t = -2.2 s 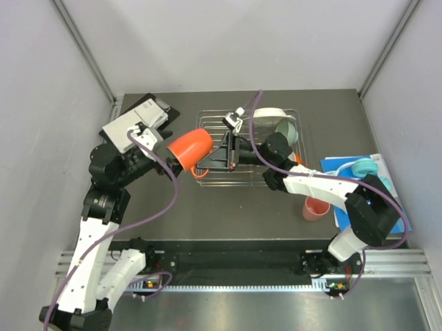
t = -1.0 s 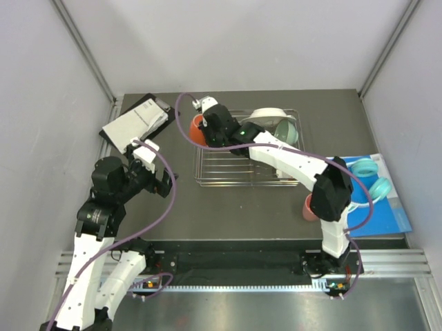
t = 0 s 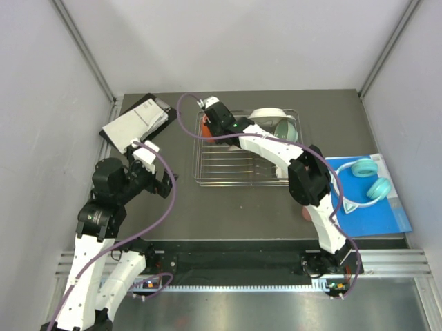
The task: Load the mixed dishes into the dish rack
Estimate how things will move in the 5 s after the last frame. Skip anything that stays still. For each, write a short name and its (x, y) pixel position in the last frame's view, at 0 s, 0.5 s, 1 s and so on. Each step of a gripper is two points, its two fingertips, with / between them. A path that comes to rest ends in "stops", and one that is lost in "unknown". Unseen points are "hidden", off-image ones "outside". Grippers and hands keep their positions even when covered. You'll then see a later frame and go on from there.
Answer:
pink cup: (316, 207) (316, 207) (316, 207) (316, 207) (316, 207) (316, 207) (316, 207) (311, 207) (294, 198) (231, 130) (213, 146)
robot's left gripper: (155, 159)/(178, 174) (155, 158)/(178, 173) (155, 156)/(178, 171) (162, 156)/(183, 173) (218, 165)/(226, 185) (278, 180)/(286, 199) (306, 183)/(315, 201) (304, 194)/(309, 204) (307, 196)/(308, 199) (225, 101)/(227, 103) (210, 137)/(211, 139)
robot's right gripper: (218, 137)/(220, 136) (221, 142)/(223, 142) (217, 144)/(228, 138) (212, 136)/(233, 125) (273, 103)/(304, 99) (315, 133)/(343, 138) (416, 154)/(426, 169) (412, 156)/(425, 171) (399, 149)/(415, 163) (305, 132)/(322, 126) (220, 143)/(220, 131)

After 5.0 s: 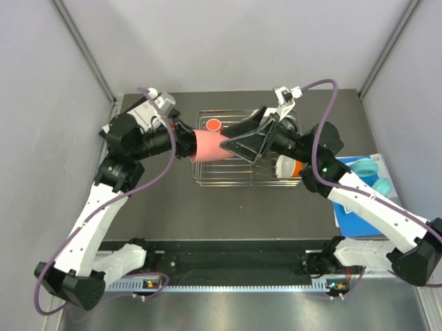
pink cup: (213, 146) (202, 148) (205, 146) (206, 143) (212, 123) (208, 161) (213, 158) (214, 161) stops
robot's left gripper: (211, 137)/(213, 139) (202, 136)/(203, 138) (205, 135)/(206, 137) (207, 134)/(207, 136) (143, 125)/(164, 128) (146, 159)/(163, 157) stops
robot's right gripper: (220, 143)/(221, 131) (221, 151)/(222, 137) (212, 146)/(212, 137) (208, 140)/(206, 136) (212, 120)/(222, 115) (202, 161)/(216, 151) (205, 157)/(218, 146) (206, 163)/(218, 152) (205, 164)/(216, 154) (204, 170)/(221, 154) (204, 142)/(225, 126)

